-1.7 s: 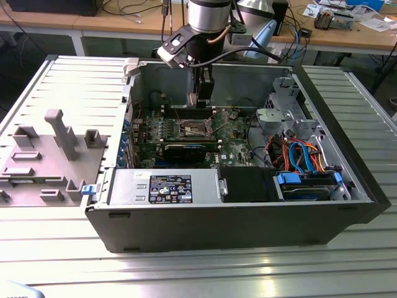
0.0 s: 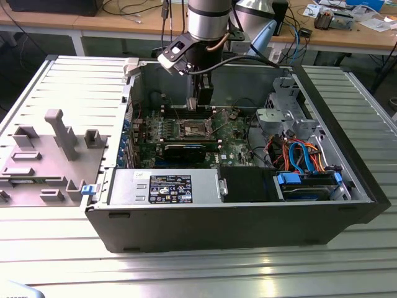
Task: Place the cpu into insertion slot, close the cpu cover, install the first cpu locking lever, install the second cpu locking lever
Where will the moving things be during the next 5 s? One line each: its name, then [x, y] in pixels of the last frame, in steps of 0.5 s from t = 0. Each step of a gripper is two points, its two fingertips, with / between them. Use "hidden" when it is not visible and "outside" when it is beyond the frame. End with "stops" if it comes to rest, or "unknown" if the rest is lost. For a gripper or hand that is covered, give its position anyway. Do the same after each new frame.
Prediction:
gripper: [200, 110]/[197, 98] [199, 115]/[197, 103] [199, 117]/[197, 105] stops

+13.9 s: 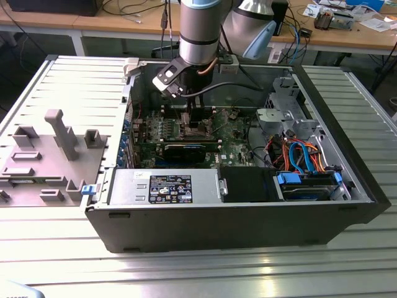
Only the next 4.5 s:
cpu chip: [192, 119] [192, 119] [192, 120] [192, 121] [193, 123] [193, 124] [194, 125] stops
gripper: [193, 127]/[191, 115] [193, 127]/[191, 115] [193, 127]/[191, 116] [193, 128]/[191, 116] [194, 129]/[192, 117] [195, 132]/[193, 120] [195, 133]/[194, 121] stops

